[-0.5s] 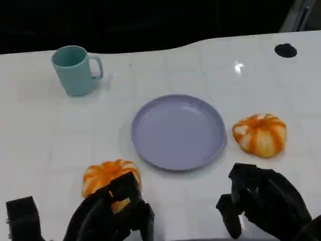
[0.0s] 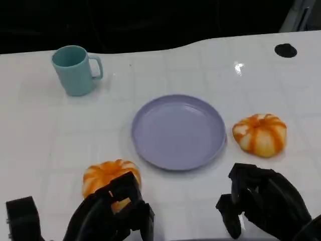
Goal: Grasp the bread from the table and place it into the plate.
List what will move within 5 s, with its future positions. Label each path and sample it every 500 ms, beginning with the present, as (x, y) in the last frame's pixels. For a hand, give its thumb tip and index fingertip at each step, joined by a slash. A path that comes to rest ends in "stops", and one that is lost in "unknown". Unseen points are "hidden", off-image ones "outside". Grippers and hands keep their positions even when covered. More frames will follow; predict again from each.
orange-striped bread bun: (112, 185) (112, 185) (112, 185) (112, 185) (112, 185) (112, 184) (113, 182) (116, 166) (121, 140) (129, 121) (147, 125)
left robot hand: (148, 240)/(140, 202) (144, 230)/(143, 179) (139, 220)/(145, 157) (119, 218)/(135, 150) (112, 212)/(128, 153) (109, 207)/(124, 159) (108, 202)/(120, 166) (109, 187)/(121, 156) (113, 165)/(125, 134) (118, 147)/(132, 116) (132, 145)/(151, 116)

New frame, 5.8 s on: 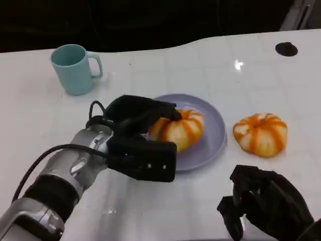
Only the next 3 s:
orange-striped bread bun: (177, 131) (183, 144) stops
left robot hand: (154, 142)/(180, 117) (154, 142)/(180, 105) (162, 141)/(179, 108) (159, 155)/(161, 145) (152, 225)/(148, 188) (149, 240)/(141, 199) (151, 240)/(144, 200)

